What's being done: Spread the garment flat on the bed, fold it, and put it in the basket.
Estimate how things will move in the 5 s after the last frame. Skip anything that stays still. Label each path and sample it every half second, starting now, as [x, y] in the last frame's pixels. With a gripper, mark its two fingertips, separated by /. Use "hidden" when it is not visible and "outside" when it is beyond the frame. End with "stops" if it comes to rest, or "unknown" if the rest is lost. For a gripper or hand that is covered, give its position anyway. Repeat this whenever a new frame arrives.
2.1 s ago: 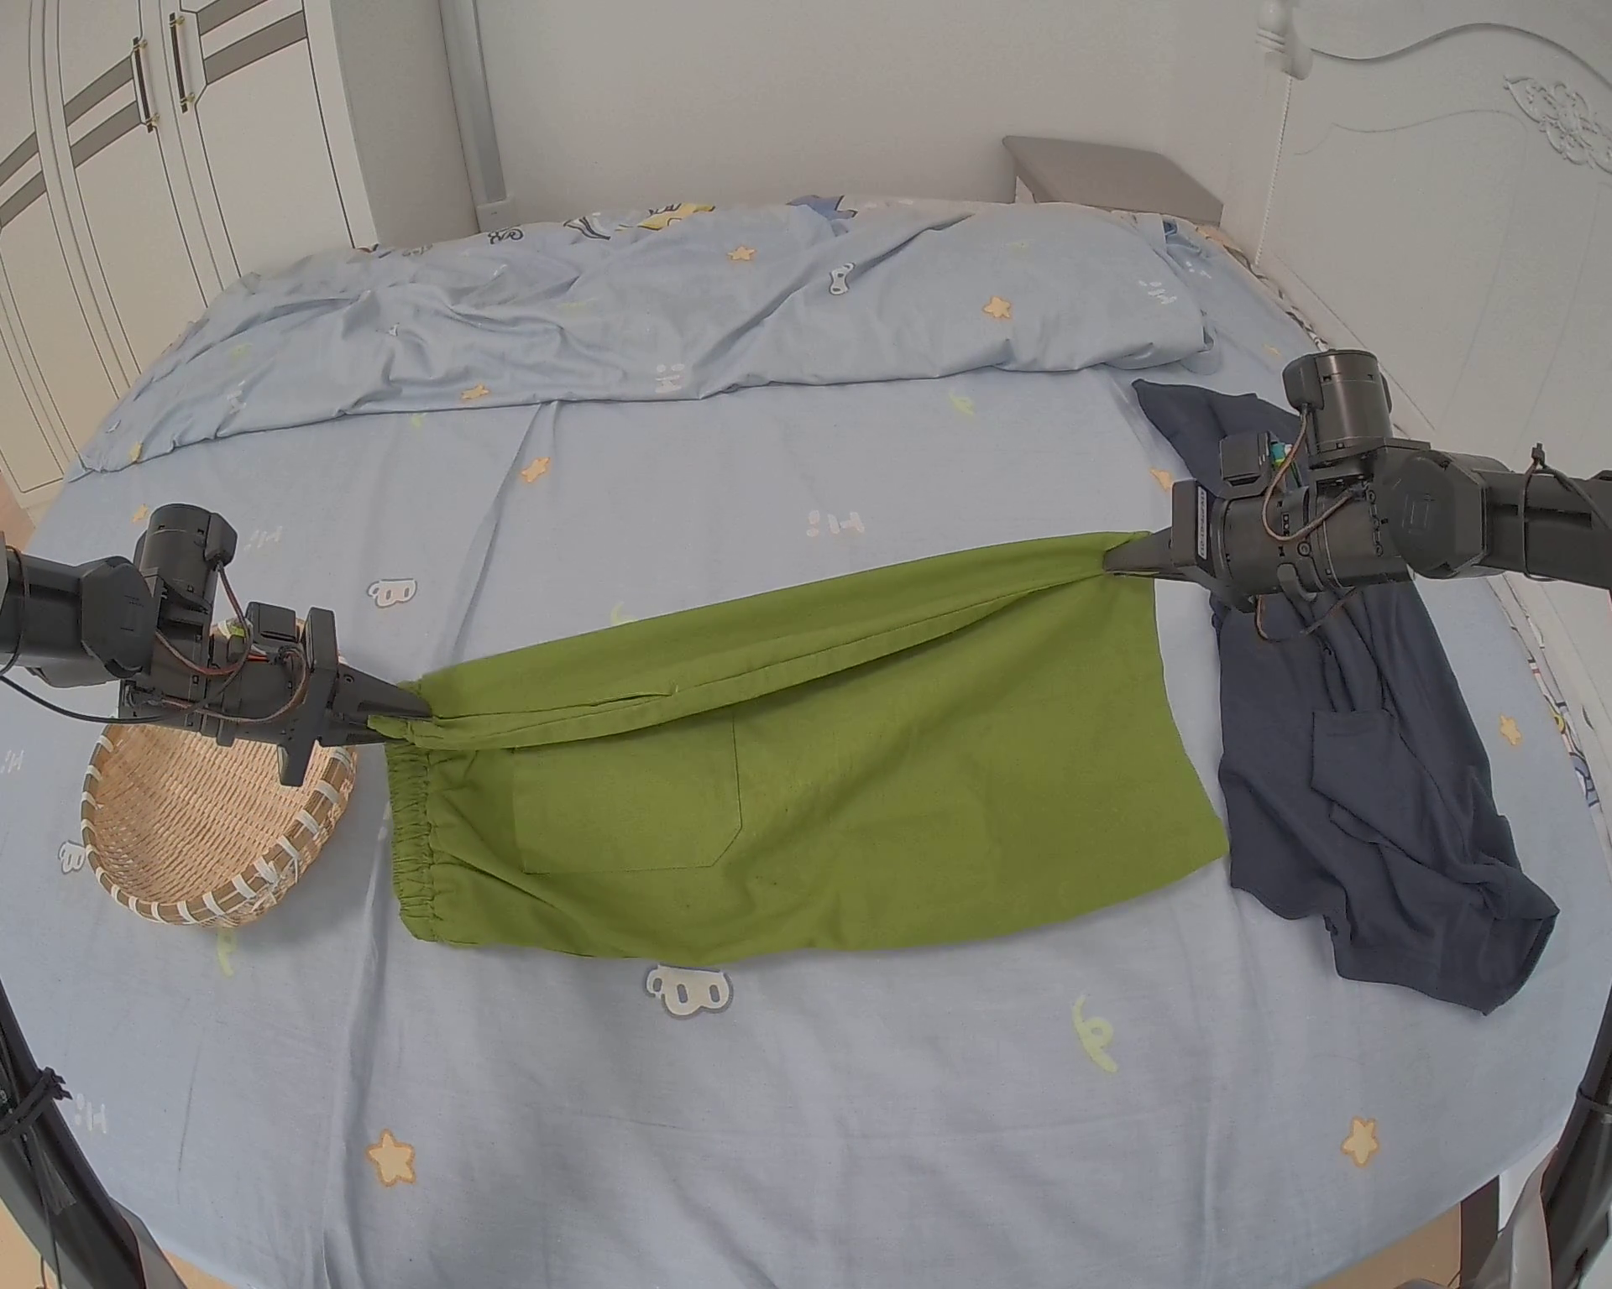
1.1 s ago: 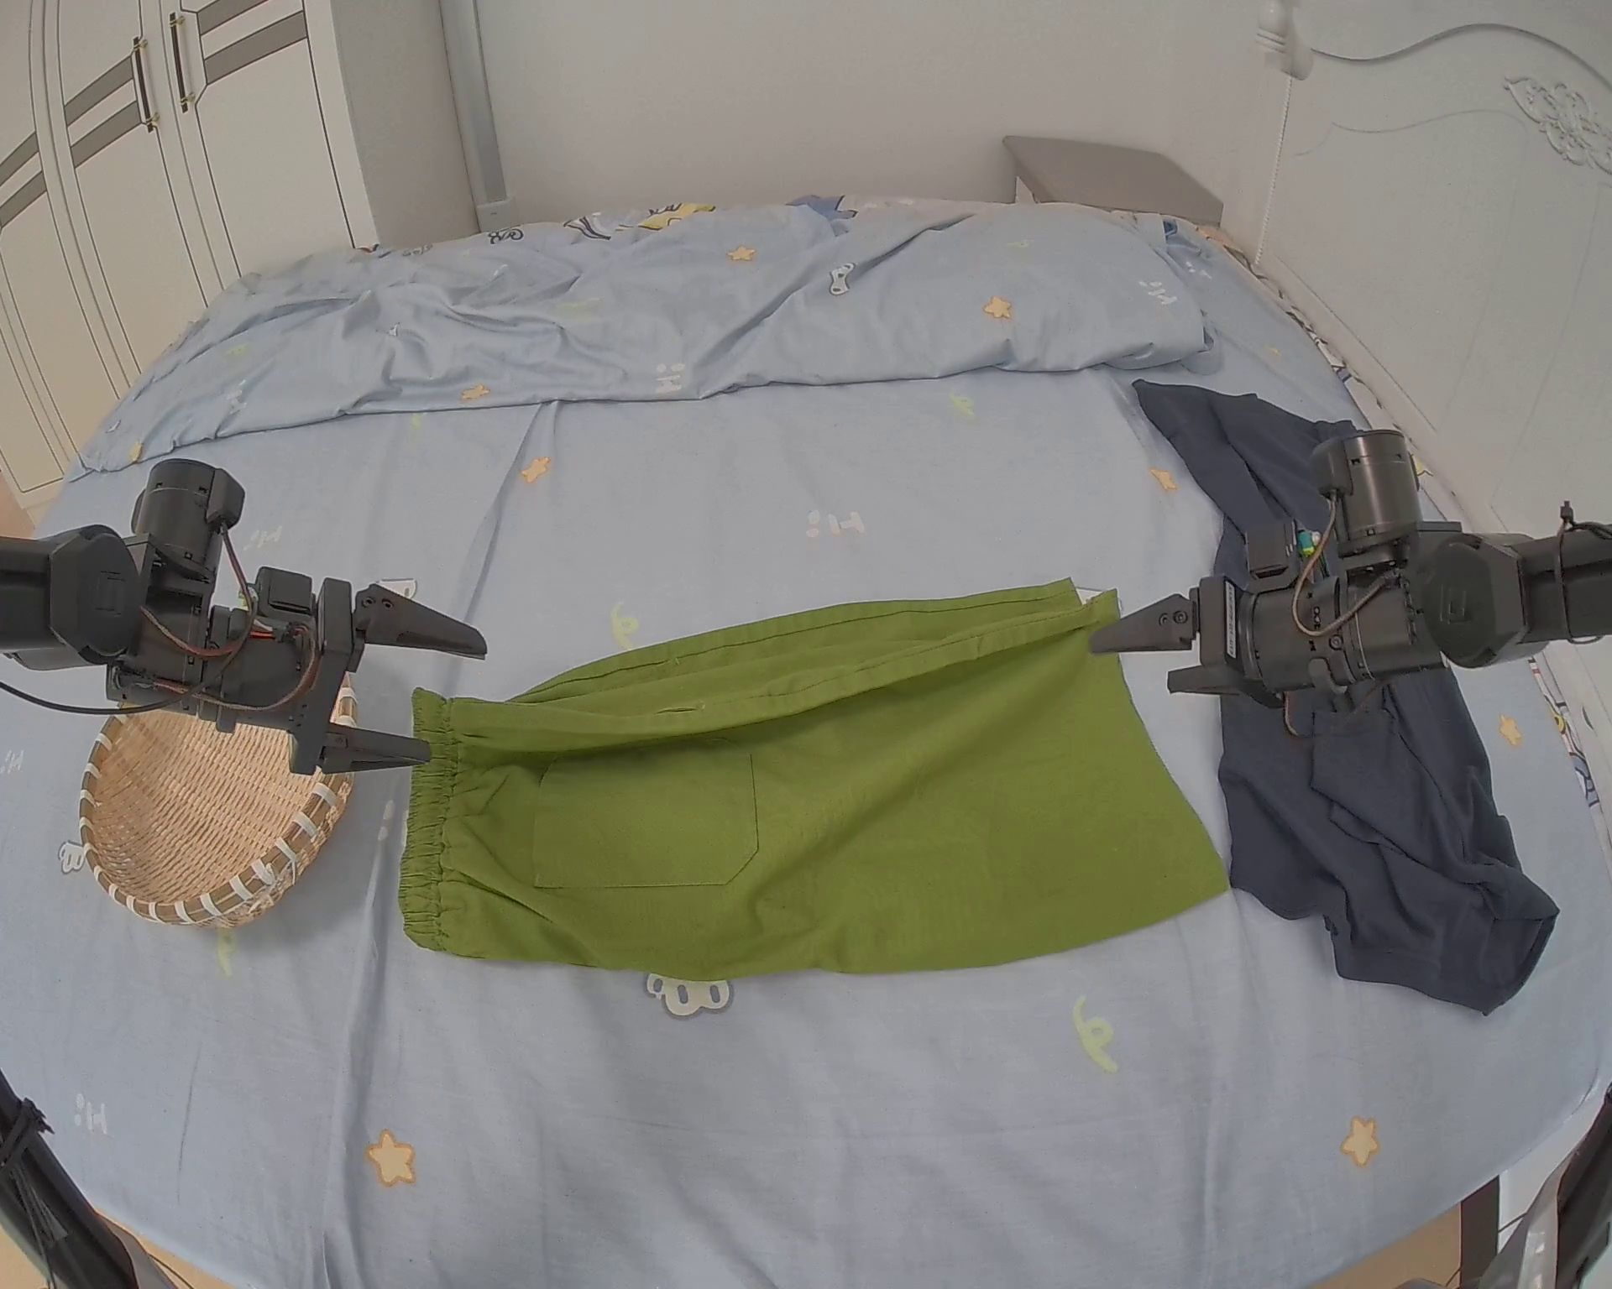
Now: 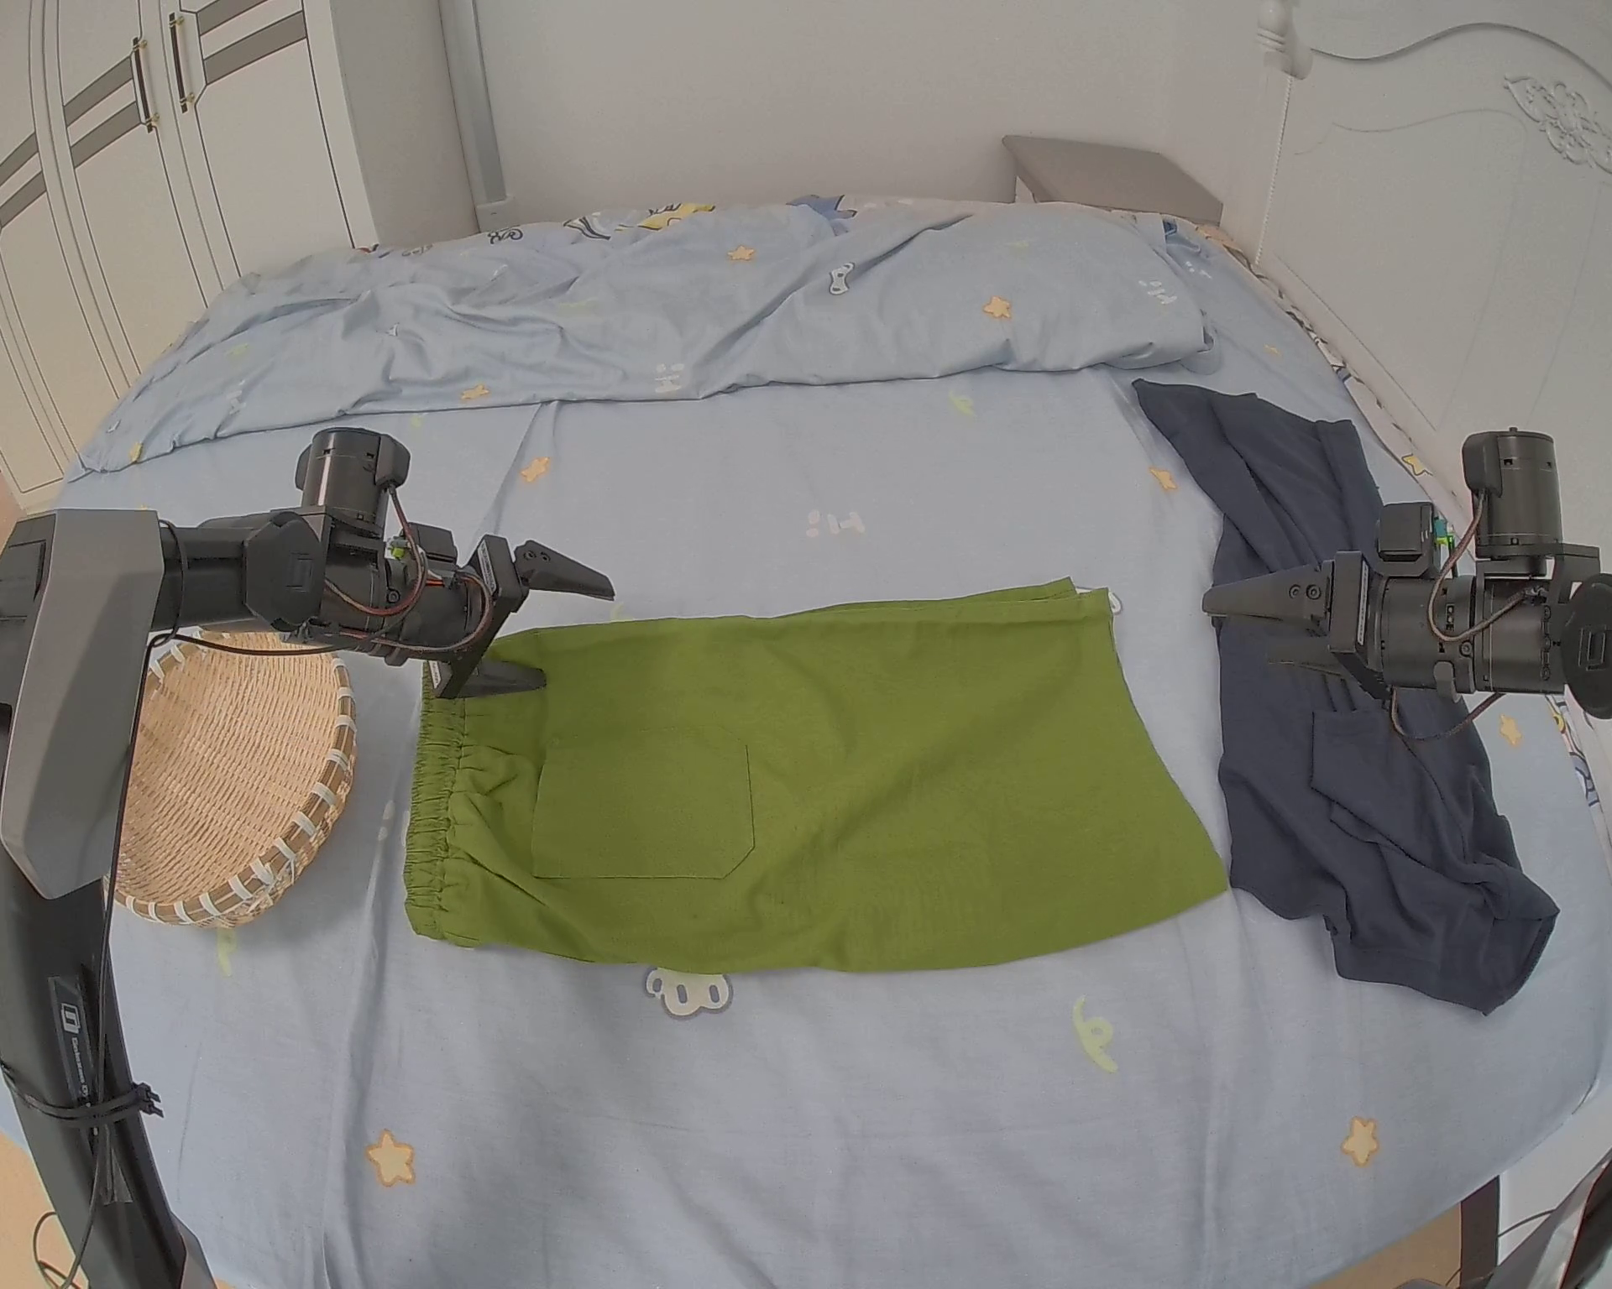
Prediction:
robot's left gripper: [533, 668]/[596, 585] [511, 660]/[572, 578] [502, 669]/[564, 583] [458, 792]/[524, 704] [413, 840]/[464, 767] [419, 865]/[473, 806] [452, 867]/[505, 813] [478, 827]/[485, 817] [447, 805]/[454, 794] stops
robot's right gripper: [1199, 608]/[1261, 652] [1199, 611]/[1261, 655] [1197, 613]/[1259, 656] [1197, 610]/[1259, 653] [1191, 623]/[1252, 663] [1190, 631]/[1251, 669] [1184, 632]/[1246, 667] [1175, 646]/[1238, 681] [1124, 754]/[1199, 772] [1088, 815]/[1161, 829] [1060, 840]/[1120, 857]

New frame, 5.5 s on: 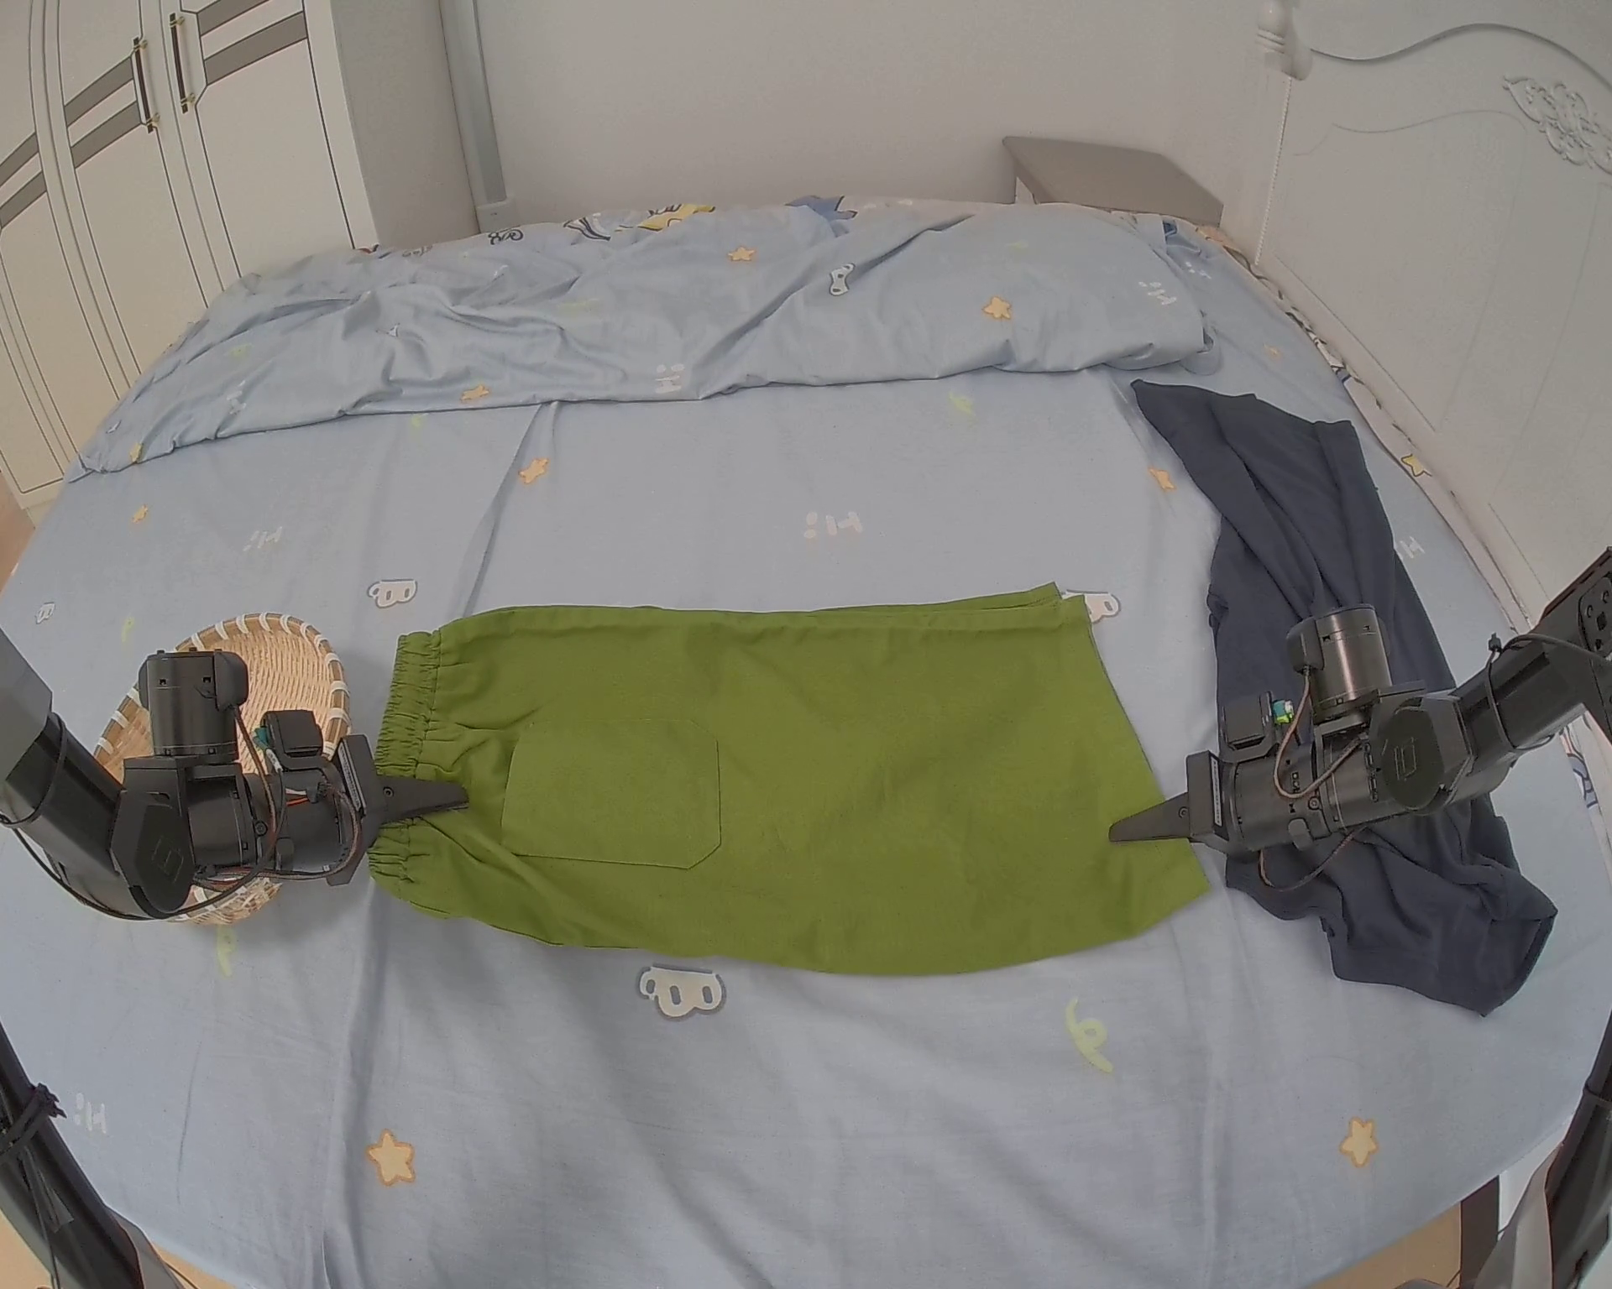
green shorts: [786, 778] [792, 800] [798, 942] [795, 1012] [785, 1033] [731, 1029] [690, 1019] [722, 1012] [793, 1016] [854, 1044] [854, 1053]
robot's left gripper: [445, 797]/[453, 787] [443, 812]/[450, 801] [411, 918]/[421, 909] [400, 1052]/[410, 1048] [386, 1047]/[396, 1043] [346, 961]/[359, 960] [250, 918]/[263, 920] [358, 895]/[376, 905] [633, 905]/[659, 923] [838, 1034]/[865, 1055] [910, 1061]/[981, 1109]
robot's right gripper: [1106, 835]/[1112, 837] [1123, 827]/[1128, 829] [1188, 974]/[1193, 975] [1174, 1108]/[1179, 1106] [1147, 1100]/[1206, 1085] [1227, 862]/[1270, 877] [1279, 827]/[1312, 836] [1285, 829]/[1316, 833] [1264, 845]/[1308, 843] [1247, 859]/[1295, 856] [1246, 860]/[1295, 857]

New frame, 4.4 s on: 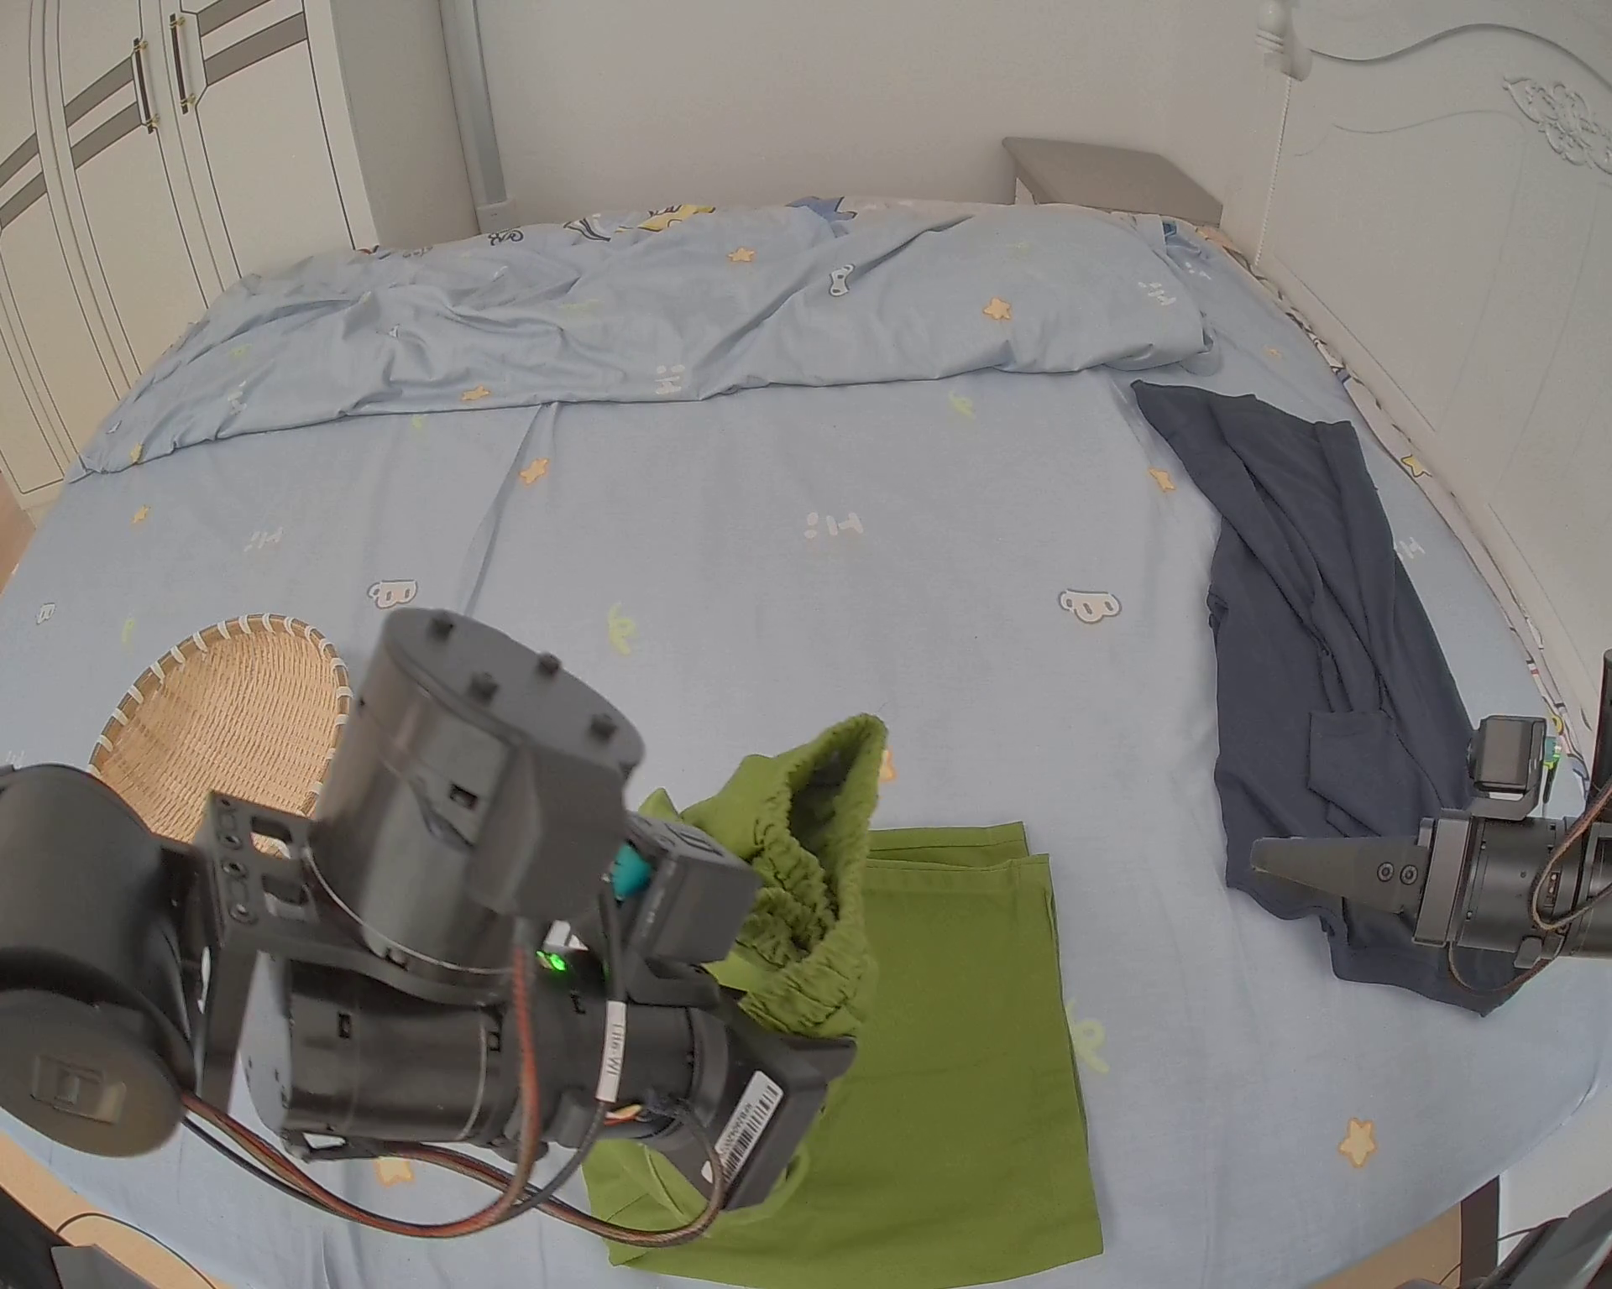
green shorts: [854, 1042] [854, 1051] [854, 1059] [854, 1060] [854, 1060] [858, 1061] [862, 1062] [864, 1062] [841, 1040] [708, 924] [642, 864]
robot's left gripper: [813, 1013]/[841, 1034] [917, 1066]/[951, 1090] [966, 981]/[1152, 1036] [697, 900]/[821, 879] [579, 983]/[666, 992] [626, 1006]/[713, 1010] [691, 1020]/[778, 1028] [749, 1067]/[818, 1074] [749, 1032]/[762, 1031] [641, 873]/[655, 869] [573, 752]/[587, 747]
robot's right gripper: [1248, 858]/[1296, 855] [1246, 860]/[1295, 857] [1244, 862]/[1293, 859] [1174, 966]/[1227, 937] [929, 1153]/[1020, 1089] [902, 1255]/[987, 1192] [993, 1259]/[1052, 1198] [1002, 1252]/[1060, 1192] [1049, 1081]/[1104, 1050] [1138, 859]/[1187, 871] [1154, 829]/[1201, 846]

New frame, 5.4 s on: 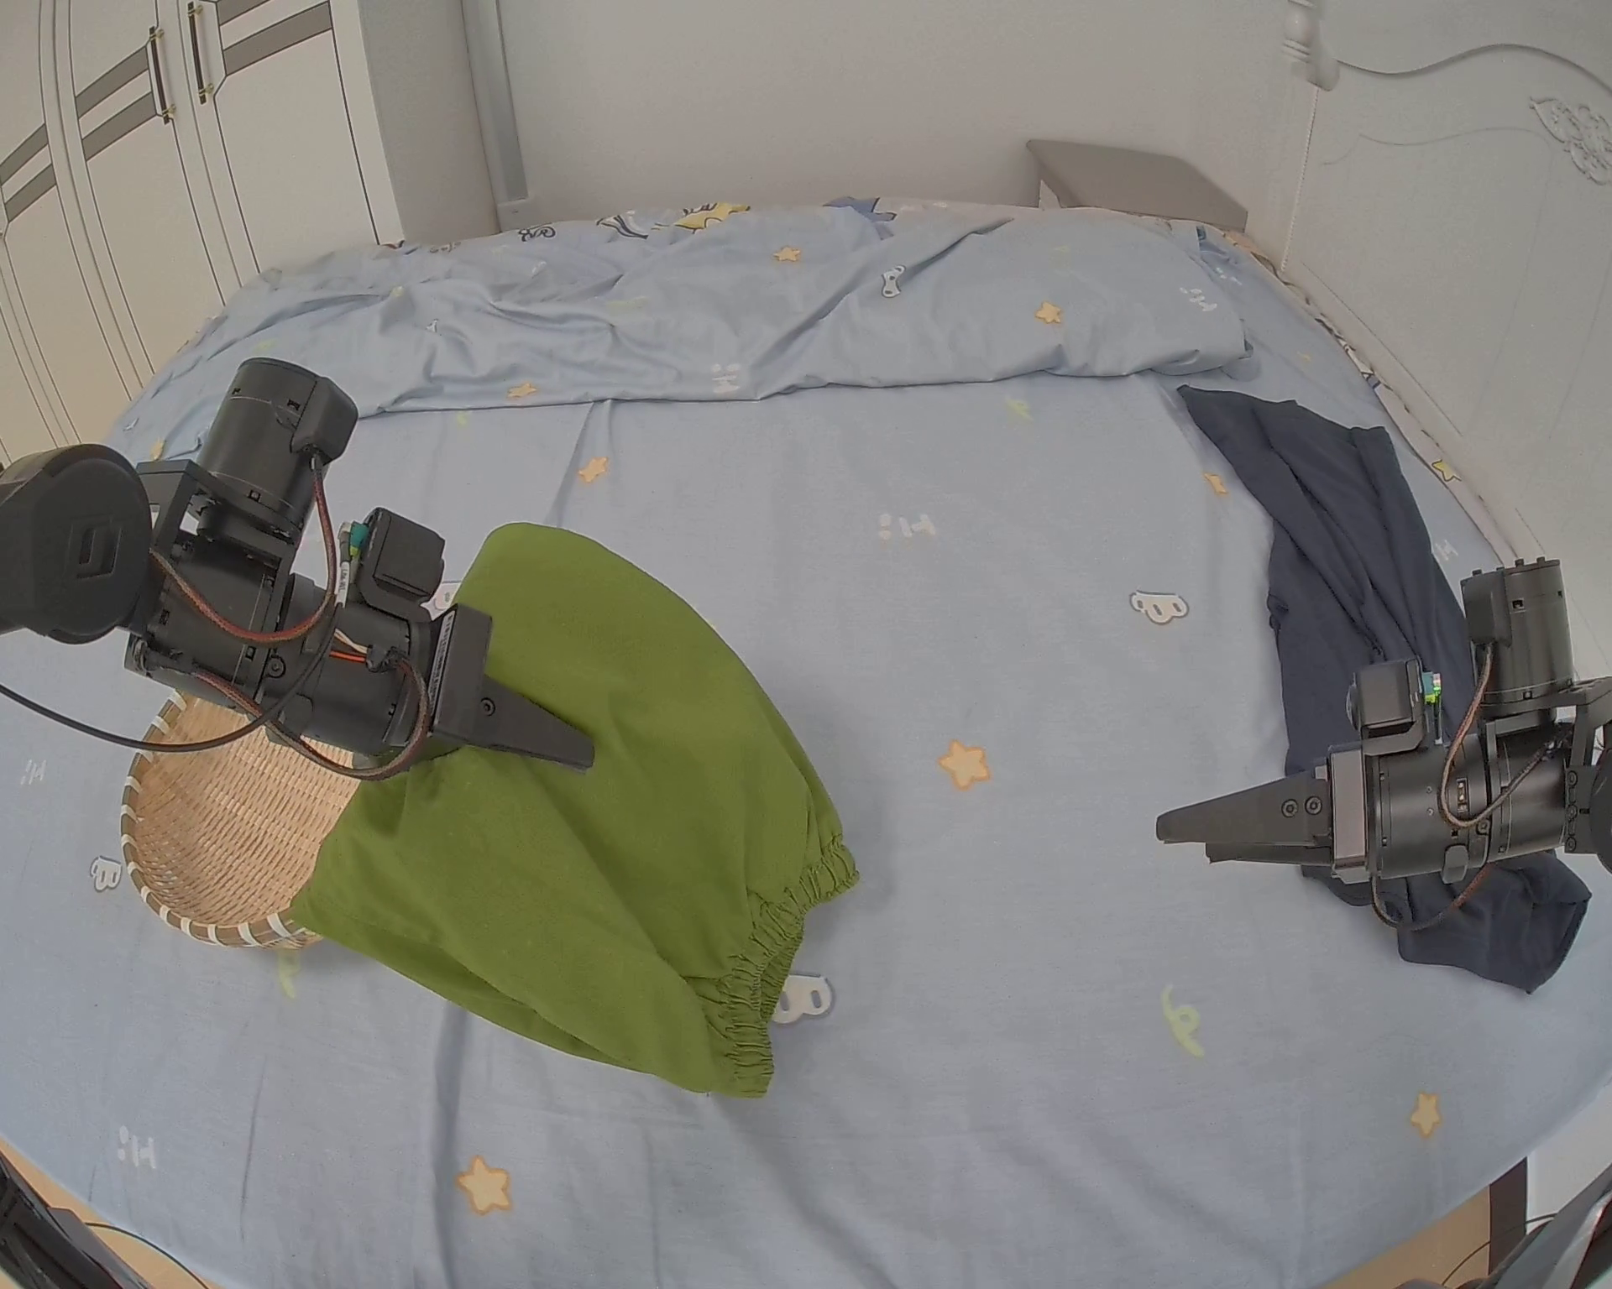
green shorts: [589, 816] [574, 821] [539, 755] [476, 662] [406, 701] [407, 776] stops
robot's left gripper: [567, 742]/[582, 738] [557, 752]/[572, 750] [528, 687]/[543, 690] [412, 515]/[426, 512] [315, 635]/[327, 630] [317, 809]/[328, 802] [335, 844]/[365, 827] [268, 779]/[351, 730] [177, 756]/[272, 720] [29, 933]/[103, 952] [65, 1078]/[180, 1142]
robot's right gripper: [1154, 833]/[1201, 849] [1151, 841]/[1198, 854] [1146, 850]/[1194, 862] [1148, 848]/[1196, 860] [1147, 852]/[1194, 863] [1145, 865]/[1190, 871] [1145, 867]/[1190, 872] [1148, 863]/[1193, 867] [1240, 931]/[1279, 888] [1420, 1145]/[1442, 1027] [1446, 1211]/[1501, 1099]

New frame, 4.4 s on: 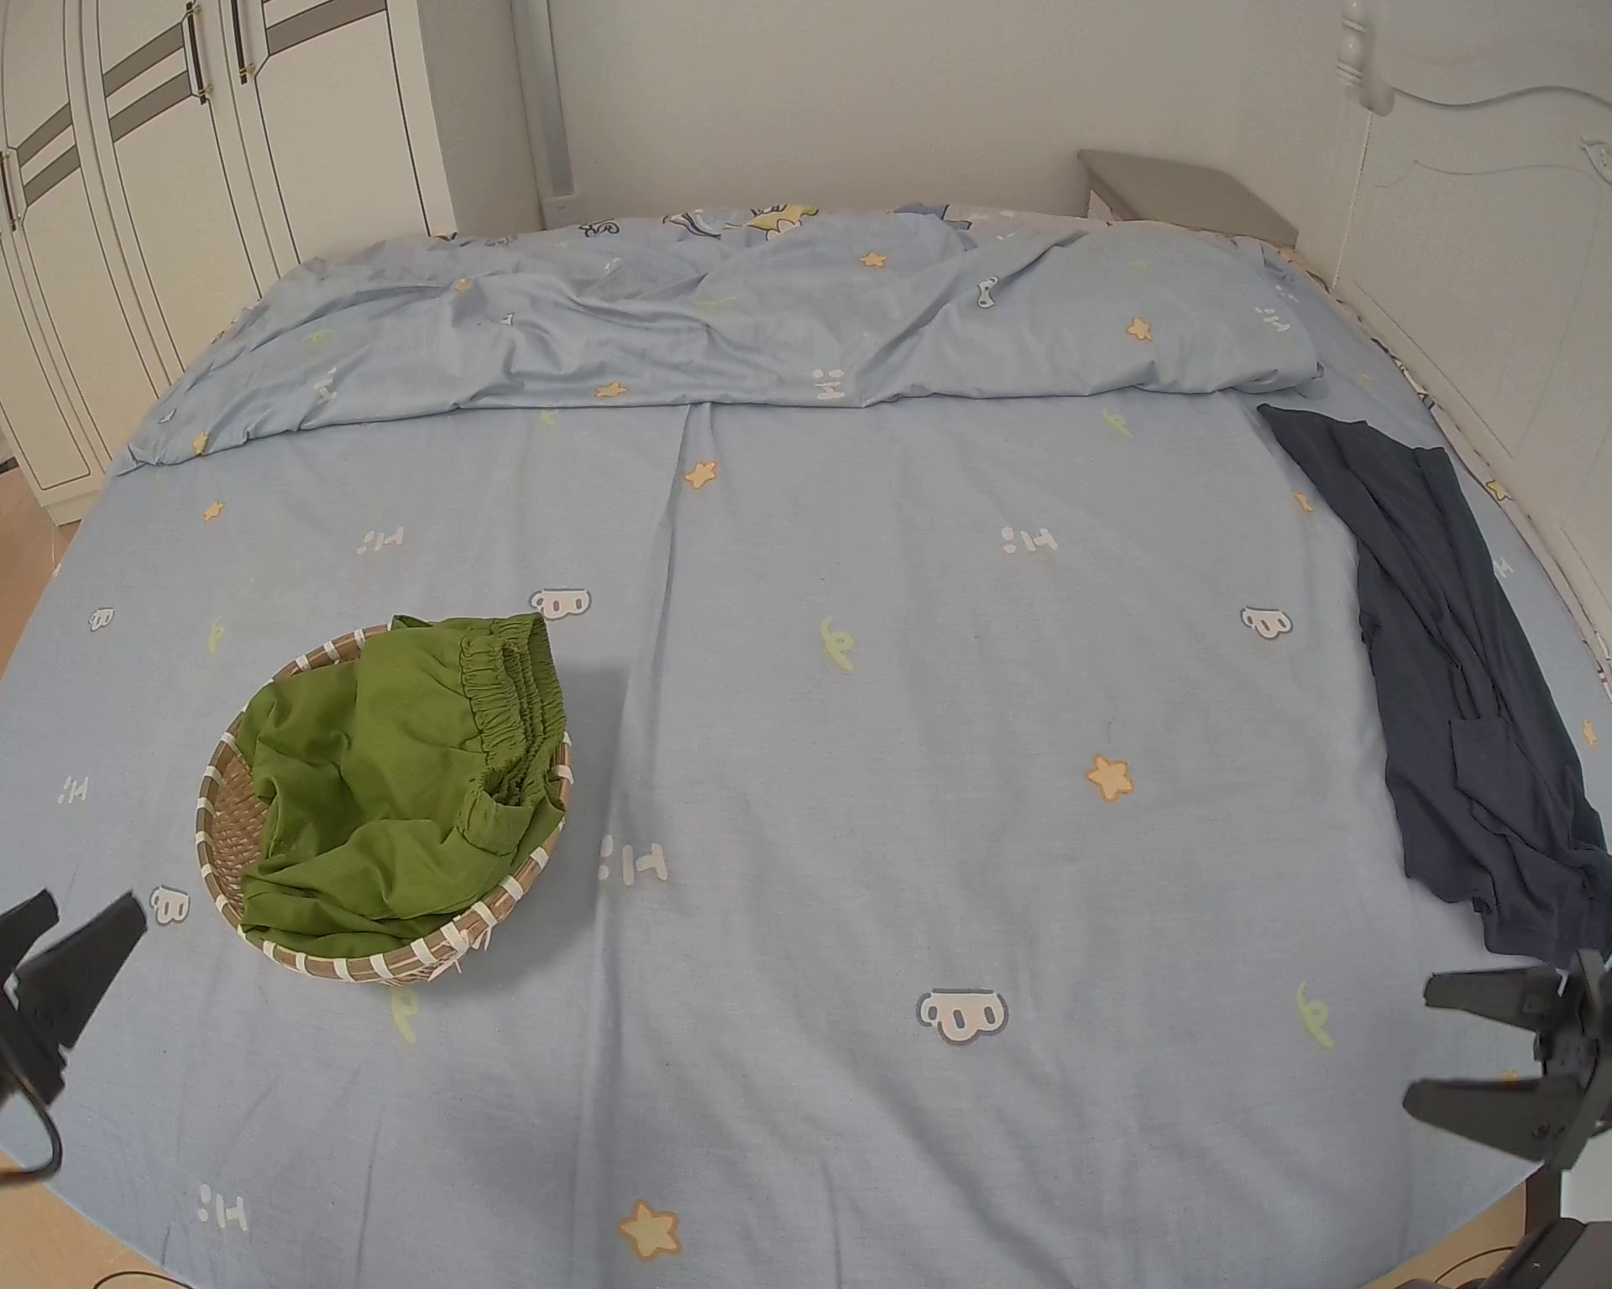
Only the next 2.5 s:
robot's left gripper: [47, 885]/[126, 891] [66, 1078]/[173, 1135] [77, 1085]/[191, 1148] stops
robot's right gripper: [1398, 1096]/[1419, 990] [1444, 1223]/[1492, 1102] [1466, 1180]/[1531, 1088] [1517, 1105]/[1592, 1059] [1555, 1048]/outside unknown

